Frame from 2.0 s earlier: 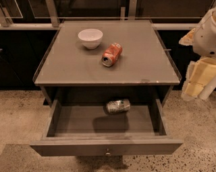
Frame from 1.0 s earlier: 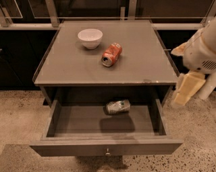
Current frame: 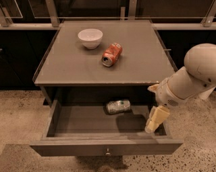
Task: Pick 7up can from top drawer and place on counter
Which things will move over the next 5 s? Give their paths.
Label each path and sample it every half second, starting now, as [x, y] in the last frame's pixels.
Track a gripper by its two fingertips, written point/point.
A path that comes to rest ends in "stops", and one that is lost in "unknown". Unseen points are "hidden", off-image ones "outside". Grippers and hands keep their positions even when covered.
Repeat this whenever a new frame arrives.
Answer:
robot gripper with yellow fingers: [148, 131]/[148, 89] [140, 134]/[144, 94] [133, 134]/[138, 96] [133, 134]/[138, 96] [132, 134]/[138, 97] [124, 132]/[131, 95] [117, 130]/[124, 93] [117, 131]/[124, 94] [115, 131]/[120, 94] [112, 130]/[115, 94] [111, 131]/[112, 95]

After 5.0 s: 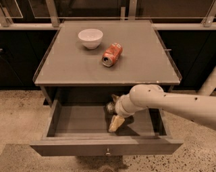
silver-green 7up can: [118, 107] [118, 107] [118, 107] [118, 110] [117, 110] [126, 110] [143, 104] [147, 97] [149, 95] [147, 79] [141, 64]
robot gripper with yellow fingers: [111, 131]/[112, 95] [111, 128]/[112, 96] [109, 121]/[111, 99] [109, 120]/[110, 102] [109, 120]/[110, 103] [117, 120]/[119, 103] [133, 114]/[138, 96] [138, 107]/[142, 89] [140, 104]/[144, 86] [137, 90]/[140, 70] [133, 77]/[133, 54]

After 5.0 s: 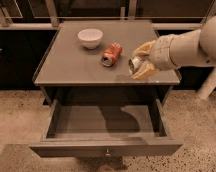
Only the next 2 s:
silver-green 7up can: [141, 64] [131, 59] [125, 60] stops
robot gripper with yellow fingers: [133, 77]/[133, 54] [124, 71]/[124, 50] [116, 70]/[117, 52] stops

